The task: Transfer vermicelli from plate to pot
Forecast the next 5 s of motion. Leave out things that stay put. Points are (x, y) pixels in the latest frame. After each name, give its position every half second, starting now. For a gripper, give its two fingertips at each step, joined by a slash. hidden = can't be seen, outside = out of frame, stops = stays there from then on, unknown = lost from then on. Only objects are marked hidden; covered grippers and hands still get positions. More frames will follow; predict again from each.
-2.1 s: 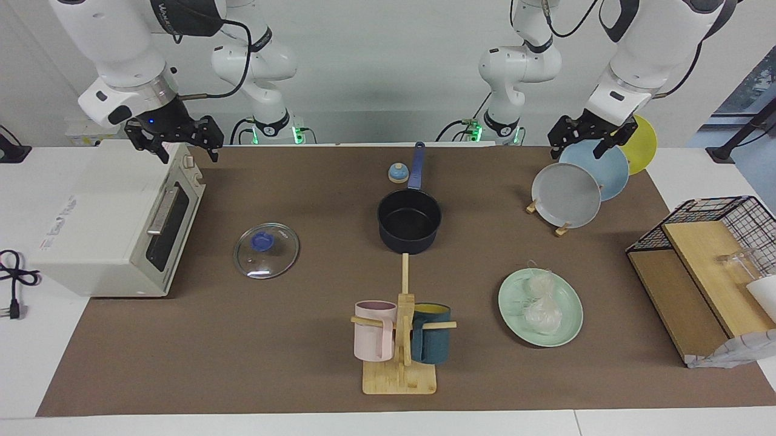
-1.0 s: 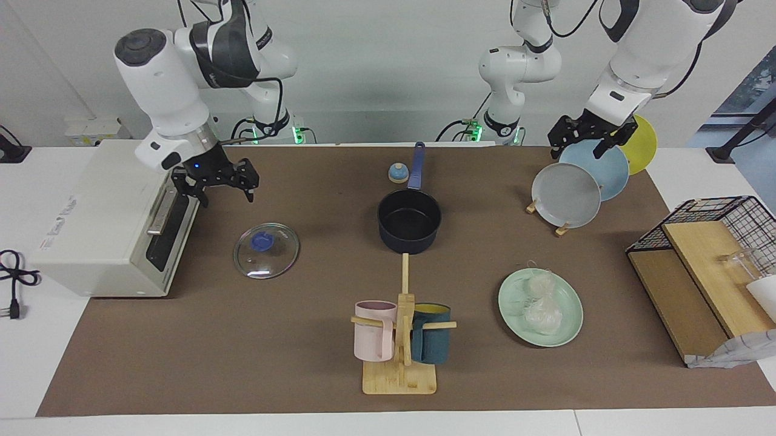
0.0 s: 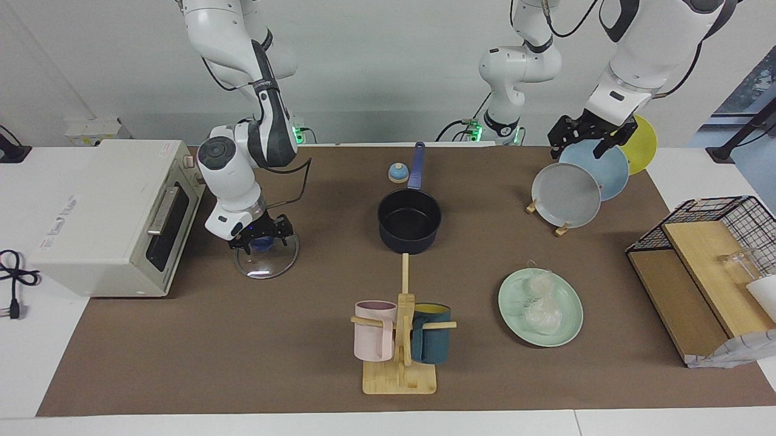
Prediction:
glass lid with blue knob: (266, 251) (266, 251) (266, 251) (266, 251) (267, 249) (268, 248) (268, 246) (267, 237) (272, 220) (278, 204) (278, 202)
robot's left gripper: (557, 155)/(596, 154) (557, 155)/(596, 154) (557, 155)/(596, 154) (557, 155)/(596, 154) (557, 155)/(596, 154) (556, 154)/(596, 153) (551, 183)/(590, 181) (518, 267)/(553, 271) (527, 282)/(563, 292) (528, 290)/(564, 301) (537, 297)/(551, 301)
robot's right gripper: (251, 252)/(284, 244) (252, 253)/(284, 245) (252, 252)/(284, 244) (254, 252)/(281, 246) (255, 252)/(280, 246) (257, 251)/(278, 246) (257, 249)/(280, 243) (251, 238)/(275, 231) (261, 221)/(286, 214) (264, 201)/(290, 195) (264, 200)/(290, 194)

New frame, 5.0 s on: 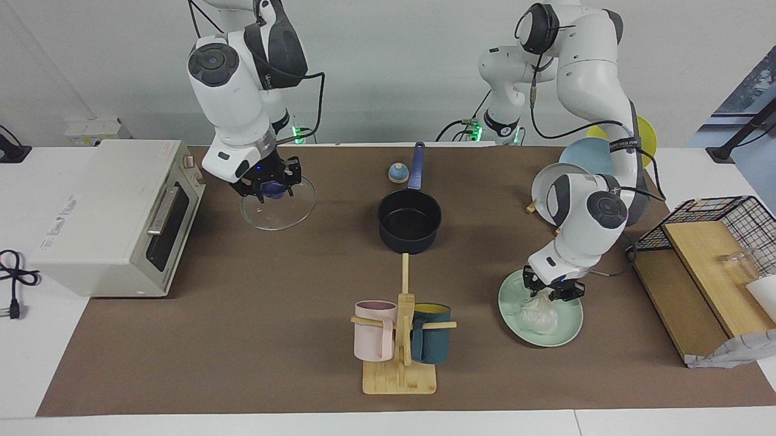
glass lid with blue knob: (278, 202) (283, 201) (286, 201) (288, 200) (291, 200) (303, 197) (373, 182) (409, 195) (409, 202) (409, 207) (409, 209)
white vermicelli bundle: (538, 308) (533, 270) (491, 254) (450, 237) (411, 222) stops
robot's left gripper: (535, 296)/(552, 301) (533, 256)/(543, 258) (434, 181)/(444, 183) (399, 197)/(407, 199) (408, 216)/(417, 218) (441, 225)/(469, 226) (514, 202)/(553, 200) (555, 173)/(595, 172) (552, 170)/(592, 169) stops
robot's right gripper: (264, 200)/(290, 194) (269, 199)/(294, 193) (273, 198)/(299, 193) (277, 197)/(302, 192) (277, 197)/(302, 192) (284, 195)/(310, 190) (362, 177)/(387, 176) (400, 191)/(422, 191) (400, 197)/(422, 197) (400, 202)/(422, 202) (400, 202)/(422, 203)

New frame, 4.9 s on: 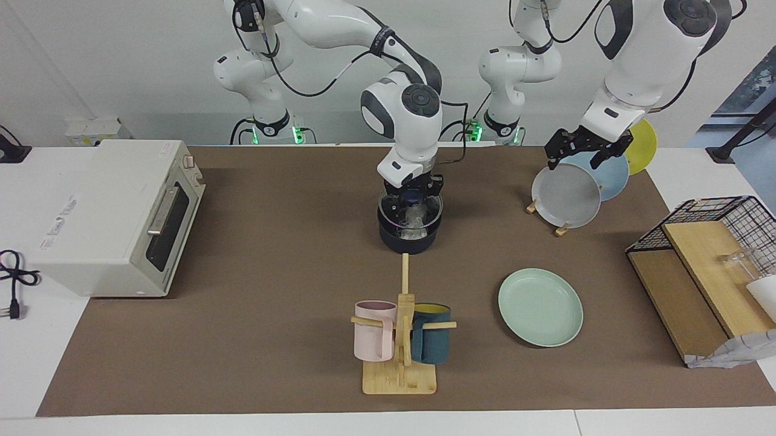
robot's right gripper: (401, 202)/(423, 202) (396, 207)/(418, 208) (399, 209)/(421, 209) (400, 209)/(422, 210) (399, 210)/(421, 211) (401, 212)/(423, 212) (404, 216)/(421, 216) (409, 220)/(414, 220) (380, 226)/(412, 226) (299, 211)/(338, 211) (223, 162)/(267, 161)

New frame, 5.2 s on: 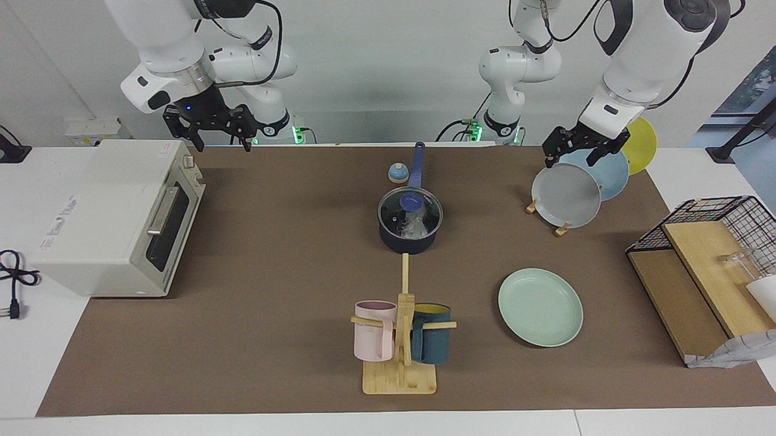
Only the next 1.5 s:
robot's right gripper: (204, 149)/(247, 149) (183, 151)/(226, 152) stops

